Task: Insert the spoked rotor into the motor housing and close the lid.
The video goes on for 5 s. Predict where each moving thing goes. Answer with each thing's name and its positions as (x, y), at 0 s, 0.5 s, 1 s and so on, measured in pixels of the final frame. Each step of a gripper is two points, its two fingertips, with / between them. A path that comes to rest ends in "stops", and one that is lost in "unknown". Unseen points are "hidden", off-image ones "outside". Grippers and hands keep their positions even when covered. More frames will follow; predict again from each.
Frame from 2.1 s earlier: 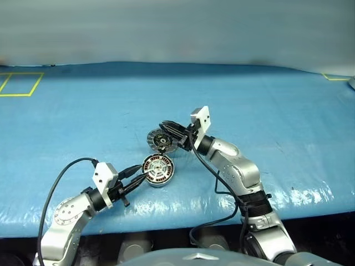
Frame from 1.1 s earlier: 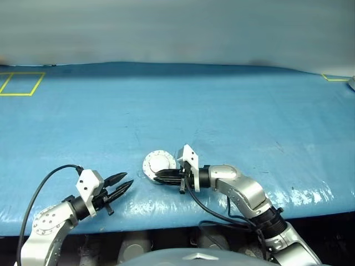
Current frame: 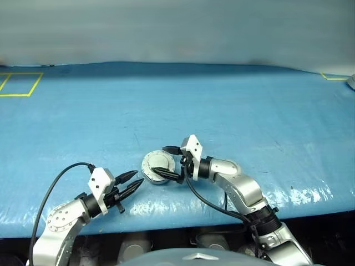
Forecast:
left gripper: (138, 171)/(144, 178) (137, 171)/(144, 178) (137, 170)/(144, 177) (138, 167)/(144, 175) (148, 165)/(150, 167) (149, 163)/(151, 165) (149, 165)/(151, 167) (149, 168)/(151, 170) (149, 169)/(151, 171) (148, 170)/(150, 172) (144, 170)/(146, 172)
right gripper: (151, 168)/(162, 148) (151, 172)/(159, 153) (150, 173)/(157, 154) (151, 173)/(157, 154) (153, 171)/(160, 154) (153, 172)/(161, 154) (153, 173)/(161, 156) (154, 175)/(161, 158) (161, 161)/(170, 150) (169, 161)/(176, 159) (169, 173)/(172, 176)

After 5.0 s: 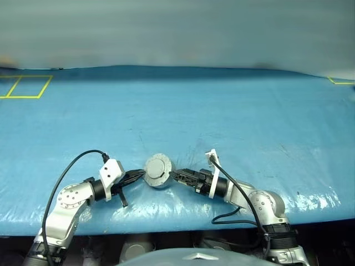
round silver lid: (158, 170) (161, 168) (159, 171) (157, 166) (161, 159) (157, 149) (153, 145) (153, 150) (150, 152) (147, 151) (145, 152)
round motor housing: (160, 172) (161, 172) (160, 172) (158, 169) (161, 162) (157, 153) (154, 148) (154, 154) (150, 156) (148, 155) (146, 155)
left gripper: (144, 170)/(146, 172) (143, 176)/(144, 177) (143, 176)/(144, 177) (141, 172)/(143, 174) (138, 166)/(140, 168) (137, 158)/(141, 163) (139, 152)/(142, 148) (141, 156)/(144, 150) (141, 158)/(144, 151) (143, 157)/(147, 150) (147, 156)/(151, 149)
right gripper: (169, 173)/(172, 176) (162, 171)/(167, 177) (165, 169)/(169, 174) (163, 161)/(167, 168) (168, 152)/(170, 163) (166, 142)/(167, 155) (163, 140)/(164, 153) (162, 144)/(163, 158) (159, 146)/(161, 160) (157, 146)/(159, 160) (156, 144)/(159, 157)

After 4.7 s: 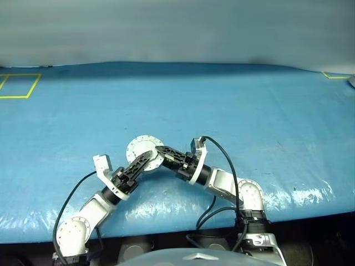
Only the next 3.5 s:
round silver lid: (145, 152) (145, 152) (144, 152) (112, 145) (92, 143) (91, 144) (97, 143) (95, 142)
round motor housing: (146, 156) (145, 155) (145, 154) (113, 147) (93, 146) (93, 147) (98, 146) (97, 145)
left gripper: (148, 157)/(152, 150) (147, 156)/(150, 149) (145, 154)/(148, 147) (114, 147)/(115, 139) (89, 144)/(89, 137) (79, 145)/(78, 140) (85, 136)/(101, 131) (106, 152)/(129, 150)
right gripper: (155, 147)/(158, 161) (157, 143)/(160, 155) (158, 139)/(162, 149) (162, 140)/(164, 147) (163, 142)/(165, 146) (161, 144)/(164, 149) (172, 139)/(188, 139) (194, 145)/(216, 137)

